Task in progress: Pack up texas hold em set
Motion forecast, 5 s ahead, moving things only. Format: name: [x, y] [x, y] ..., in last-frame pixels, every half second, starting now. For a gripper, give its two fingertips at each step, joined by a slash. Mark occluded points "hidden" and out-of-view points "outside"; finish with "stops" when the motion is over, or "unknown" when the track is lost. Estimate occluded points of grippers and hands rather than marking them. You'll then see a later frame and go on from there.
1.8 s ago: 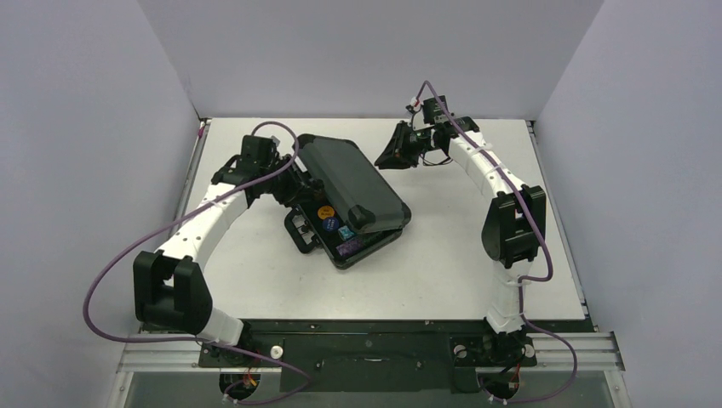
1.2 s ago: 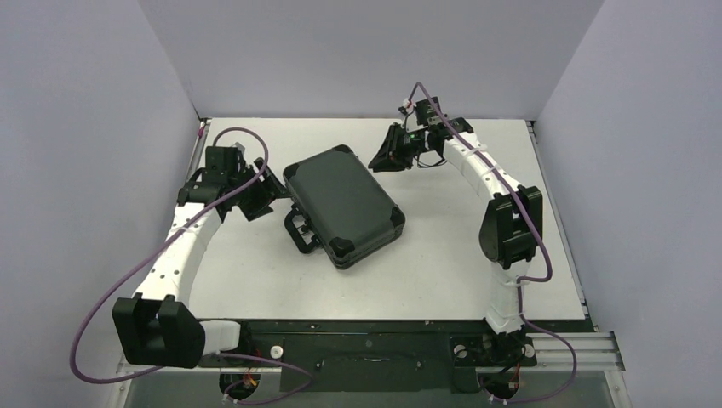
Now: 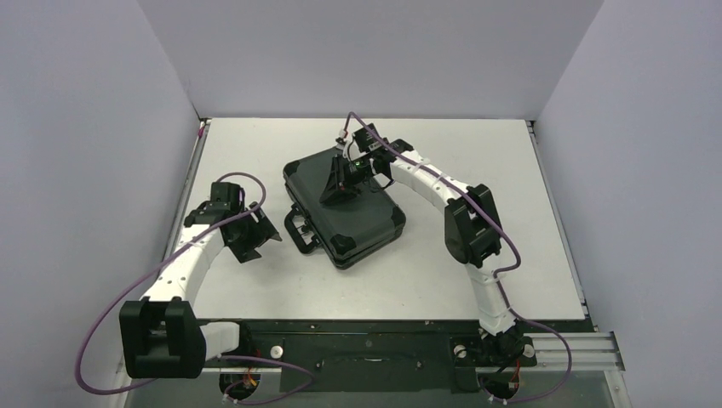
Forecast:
robot's left gripper: [261, 254]/[278, 240] [270, 256]/[282, 246] [271, 253]/[281, 243] [277, 251]/[282, 246] [284, 241]/[286, 240] [293, 233]/[295, 232] [294, 233]/[295, 232] [303, 228]/[304, 227] [307, 230]/[309, 229] [307, 226]/[309, 225] [311, 225]/[313, 224]

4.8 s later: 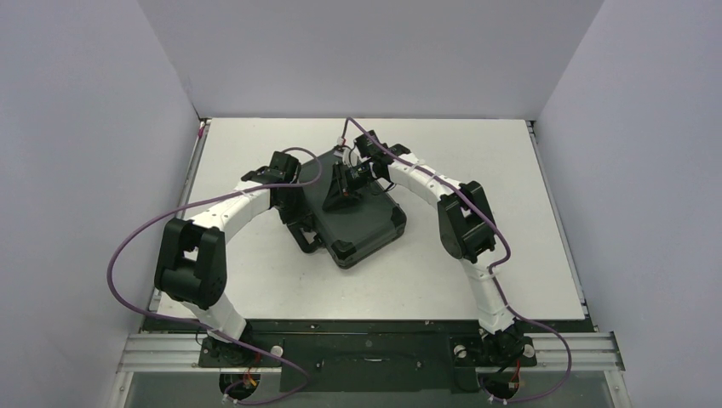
robot's left gripper: [311, 225]/[313, 224] [310, 223]/[312, 222] [310, 213]/[310, 213] [299, 222]/[299, 222] [304, 232]/[304, 232] [305, 234]/[305, 234] [301, 228]/[301, 228] [303, 229]/[303, 229] [308, 231]/[308, 231] [295, 224]/[295, 224] [278, 213]/[292, 202]
robot's right gripper: [325, 212]/[326, 213] [325, 212]/[326, 213] [325, 212]/[326, 213] [325, 212]/[326, 213] [325, 212]/[326, 213] [325, 212]/[326, 213] [325, 212]/[326, 213] [325, 212]/[326, 213] [325, 212]/[327, 213] [327, 209]/[331, 211] [339, 193]/[357, 197]

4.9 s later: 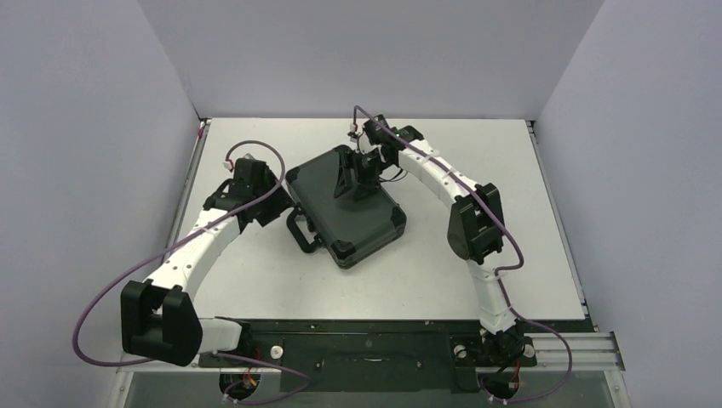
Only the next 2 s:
robot's left gripper: [280, 213]/[292, 204] [263, 201]/[290, 186] [246, 190]/[277, 177] [234, 180]/[266, 169] [238, 172]/[270, 164]
robot's right gripper: [337, 196]/[352, 199] [354, 163]/[379, 165] [386, 111]/[415, 112] [432, 113]/[464, 120] [446, 129]/[477, 142]

